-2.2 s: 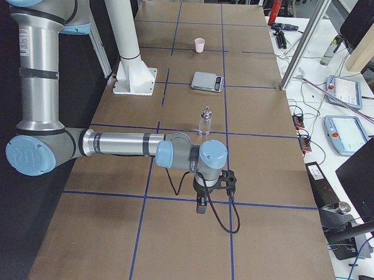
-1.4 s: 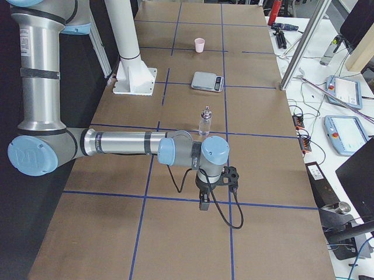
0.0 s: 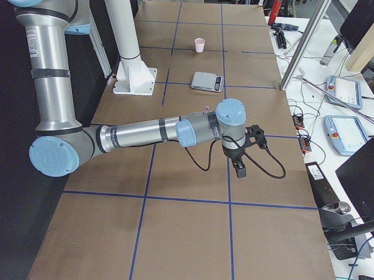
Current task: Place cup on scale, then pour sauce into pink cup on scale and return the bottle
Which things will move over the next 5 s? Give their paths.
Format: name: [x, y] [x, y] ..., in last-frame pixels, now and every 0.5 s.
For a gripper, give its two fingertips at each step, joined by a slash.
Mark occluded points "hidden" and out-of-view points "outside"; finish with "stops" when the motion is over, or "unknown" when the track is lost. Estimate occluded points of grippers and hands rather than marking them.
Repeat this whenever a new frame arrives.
pink cup: [200, 45] [200, 45] [200, 45] [200, 45] [200, 45] [199, 45] [200, 48] [204, 58] [206, 67] [204, 72] [203, 73]
robot's left gripper: outside [222, 5]/[219, 9] [209, 25]/[209, 28] [203, 33]/[203, 36] [200, 38]/[200, 42] [200, 42]/[200, 43] [201, 43]/[201, 43] [207, 49]/[207, 49] [207, 64]/[207, 64] [205, 68]/[205, 68] [204, 68]/[204, 69]
robot's right gripper: [232, 157]/[239, 176] [231, 155]/[239, 173] [229, 155]/[236, 174] [227, 156]/[234, 175] [224, 156]/[231, 175] stops

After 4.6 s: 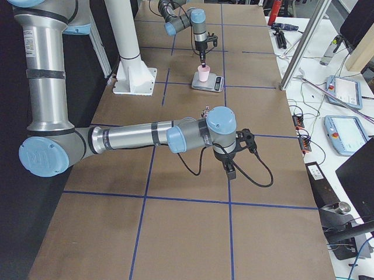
robot's left gripper: [204, 68]/[204, 68] [204, 67]/[204, 69] [205, 55]/[204, 61] [219, 26]/[215, 33] outside/[225, 2] outside outside outside outside outside outside
robot's right gripper: [223, 157]/[230, 176] [223, 157]/[230, 176] [225, 151]/[232, 170] [217, 112]/[221, 130] [202, 91]/[201, 105] [192, 91]/[192, 103] [192, 109]/[192, 122] [195, 117]/[196, 129] [198, 119]/[199, 131] [200, 118]/[200, 129] [201, 117]/[201, 128]

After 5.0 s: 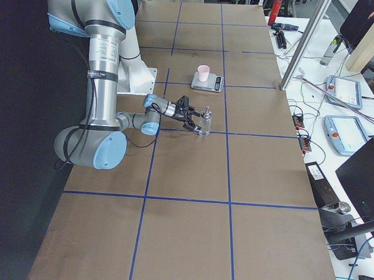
clear glass sauce bottle: [205, 123] [205, 123] [206, 123] [207, 114] [209, 104] [210, 95] [211, 88] [211, 82] [211, 79] [211, 80] [210, 82]
robot's right gripper: [201, 117]/[201, 129] [206, 118]/[206, 130] [210, 118]/[210, 130] [213, 116]/[213, 125] [213, 103]/[214, 110] [215, 92]/[217, 98] [216, 88]/[219, 90] [215, 80]/[218, 77] [216, 83]/[218, 78] stops

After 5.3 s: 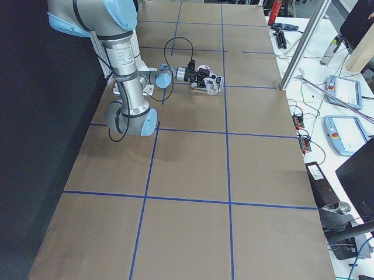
robot's right gripper: [215, 85]/[216, 78] [215, 84]/[216, 76] [216, 82]/[217, 74] [216, 82]/[217, 73] [216, 82]/[217, 73] [216, 81]/[217, 73] [216, 81]/[217, 73] [216, 81]/[217, 72] [215, 80]/[216, 73] [214, 79]/[215, 76] [215, 77]/[217, 80]

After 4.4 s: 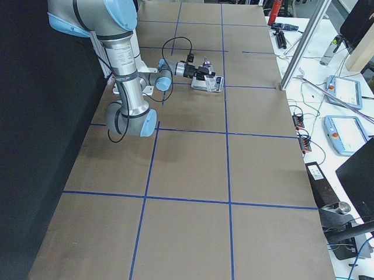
clear glass sauce bottle: [209, 77] [213, 78] [217, 80] [220, 84] [220, 98] [214, 103] [207, 106] [207, 109] [207, 111] stops
robot's right gripper: [214, 79]/[216, 75] [214, 76]/[216, 77] [220, 80]/[222, 84] [225, 86]/[227, 91] [225, 98]/[226, 105] [216, 100]/[217, 108] [213, 105]/[213, 113] [212, 112]/[213, 120] stops

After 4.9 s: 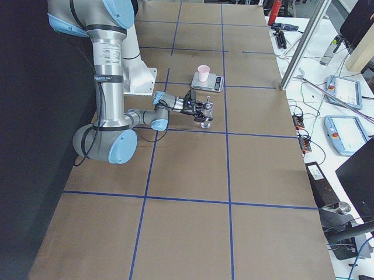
robot's right gripper: [212, 112]/[213, 120] [212, 112]/[212, 120] [212, 113]/[212, 120] [210, 111]/[211, 122] [210, 112]/[211, 123] [209, 110]/[210, 122] [205, 108]/[205, 119] [196, 113]/[197, 126] [196, 123]/[198, 135] [213, 135]/[216, 145] [234, 143]/[239, 153]

